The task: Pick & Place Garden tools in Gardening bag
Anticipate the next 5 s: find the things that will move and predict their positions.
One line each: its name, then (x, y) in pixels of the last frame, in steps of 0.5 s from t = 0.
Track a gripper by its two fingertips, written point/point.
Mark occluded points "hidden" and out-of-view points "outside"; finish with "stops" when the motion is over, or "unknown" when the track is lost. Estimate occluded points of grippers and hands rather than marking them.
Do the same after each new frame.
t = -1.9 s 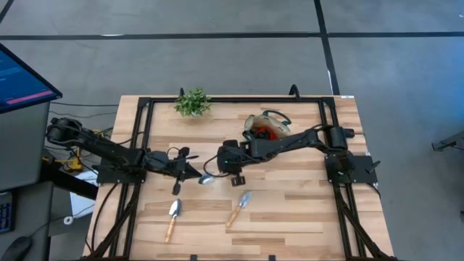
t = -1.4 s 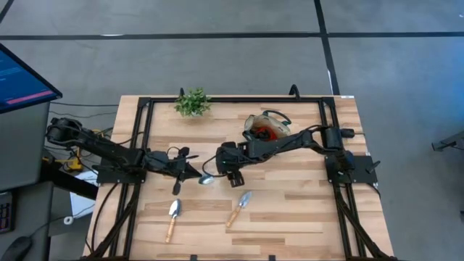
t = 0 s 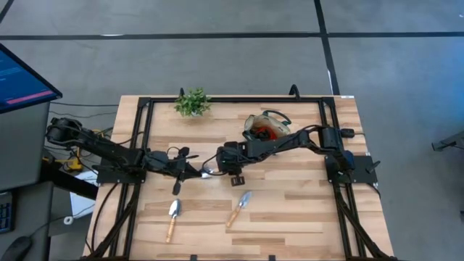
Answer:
wooden-handled metal garden spade: (219, 171) (220, 163) (226, 156) (231, 154) stops
robot's left gripper: (202, 175)/(202, 175) (203, 167)/(203, 168) (204, 163)/(204, 165) (204, 152)/(205, 158) (206, 152)/(207, 156) (215, 152)/(216, 157) (216, 154)/(216, 157) (216, 154)/(216, 155) (216, 155)/(216, 155) (216, 153)/(216, 153) (220, 150)/(220, 150)
robot's right gripper: (227, 170)/(227, 167) (229, 162)/(228, 159) (237, 157)/(238, 154) (243, 157)/(243, 154) (243, 160)/(244, 157) (242, 160)/(243, 157) (243, 161)/(243, 158) (243, 161)/(243, 157) (243, 163)/(244, 159) (248, 170)/(249, 162) (268, 168)/(268, 167)

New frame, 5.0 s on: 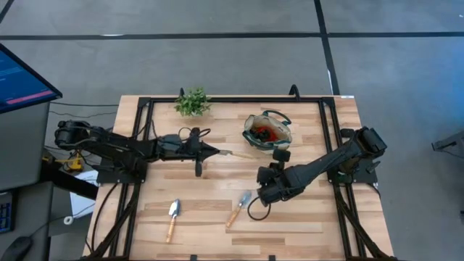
wooden-handled metal garden spade: (233, 154) (225, 138) (224, 141) (224, 142) (224, 143) (226, 148) (229, 151) (229, 151) (233, 162) stops
beige and green gardening bag: (267, 133) (267, 133) (267, 133) (267, 133) (267, 133) (267, 133) (267, 133) (262, 136) (249, 147) stops
robot's left gripper: (220, 150)/(220, 150) (222, 137)/(222, 137) (222, 139)/(222, 139) (223, 138)/(223, 138) (222, 142)/(222, 142) (221, 145)/(221, 146) (227, 149)/(227, 149) (228, 148)/(228, 148) (226, 158)/(226, 158) (224, 161)/(224, 161) (221, 158)/(221, 158)
robot's right gripper: (268, 168)/(268, 167) (269, 173)/(269, 173) (260, 173)/(260, 173) (272, 157)/(272, 157) (284, 126)/(284, 126) (288, 109)/(288, 109) (280, 112)/(280, 112) (261, 125)/(261, 125) (243, 134)/(243, 134) (244, 127)/(244, 127) (251, 119)/(251, 119)

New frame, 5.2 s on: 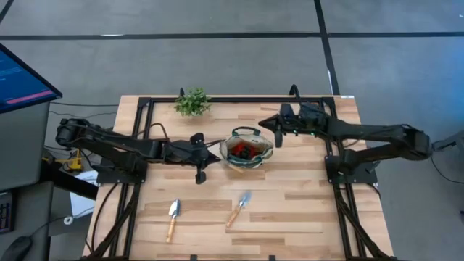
wooden-handled metal garden spade: (229, 164) (221, 156) (203, 154) (194, 148) (190, 139) (199, 146) (207, 151) (208, 149) (211, 150) (213, 151) (216, 153)
robot's left gripper: (220, 158)/(220, 158) (211, 149)/(211, 149) (200, 147)/(200, 147) (192, 149)/(192, 149) (185, 134)/(185, 134) (196, 136)/(196, 136) (205, 152)/(205, 152) (199, 142)/(199, 142) (204, 146)/(204, 146) (204, 146)/(204, 146) (210, 145)/(210, 145)
robot's right gripper: (258, 123)/(258, 123) (265, 135)/(265, 135) (263, 139)/(263, 139) stops

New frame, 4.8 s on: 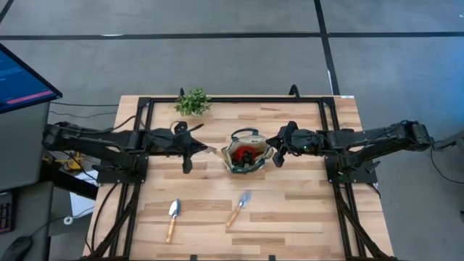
wooden-handled metal garden spade: (215, 152) (219, 155) (221, 156) (222, 156) (222, 156) (222, 156) (222, 156) (222, 156) (223, 155) (224, 152) (224, 151)
robot's left gripper: (207, 146)/(207, 146) (214, 149)/(214, 149) (218, 148)/(219, 148) (219, 141)/(220, 148) (204, 129)/(206, 136) (205, 144)/(205, 144) (211, 150)/(211, 150) (212, 148)/(212, 148) (217, 153)/(217, 153) stops
robot's right gripper: (266, 141)/(266, 141) (266, 141)/(266, 141) (266, 142)/(266, 142) (267, 142)/(267, 142) (264, 146)/(264, 146) (241, 157)/(241, 157) (220, 158)/(220, 158) (220, 155)/(220, 155) (220, 149)/(220, 149) (221, 146)/(221, 146) (226, 154)/(226, 154)

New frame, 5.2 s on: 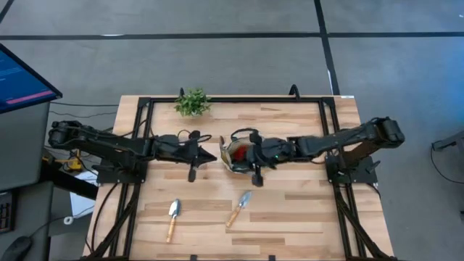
wide wooden-handled trowel: (173, 219) (173, 219) (173, 219) (173, 219) (173, 219) (173, 219) (172, 213) (173, 207) hidden (173, 207) (181, 201)
robot's left gripper: (217, 158)/(217, 158) (207, 173)/(207, 173) (197, 187)/(197, 187) (185, 206)/(185, 206) (181, 222)/(181, 222) (172, 230)/(172, 230) (172, 228)/(172, 228) (185, 207)/(185, 207) (183, 207)/(183, 207) (168, 212)/(168, 212) (177, 202)/(177, 202)
robot's right gripper: (235, 163)/(235, 163) (240, 175)/(240, 175) (235, 180)/(235, 180) (234, 181)/(234, 181) (236, 189)/(236, 189) stops

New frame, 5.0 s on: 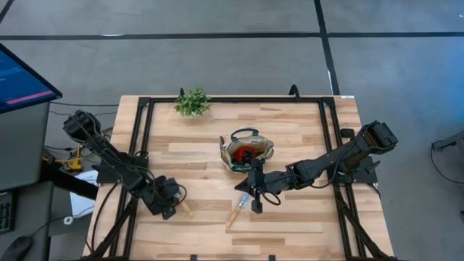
wide wooden-handled trowel: (181, 201) (187, 186) (191, 178) hidden hidden hidden (194, 188) stops
robot's left gripper: (177, 202)/(177, 202) (186, 188)/(186, 188) (195, 179)/(195, 179) (197, 183)/(197, 183) (205, 193)/(205, 193) (206, 197)/(206, 197) (201, 191)/(201, 191) (201, 191)/(201, 191) (200, 192)/(200, 192) (195, 189)/(195, 189) (191, 188)/(191, 188)
robot's right gripper: (235, 189)/(235, 189) (235, 189)/(235, 189) (235, 189)/(235, 189) (235, 189)/(235, 189) (235, 189)/(235, 189) (234, 187)/(234, 187) (234, 186)/(234, 186) (234, 185)/(234, 185) (233, 185)/(233, 185) (231, 184)/(231, 184) (212, 187)/(212, 187)

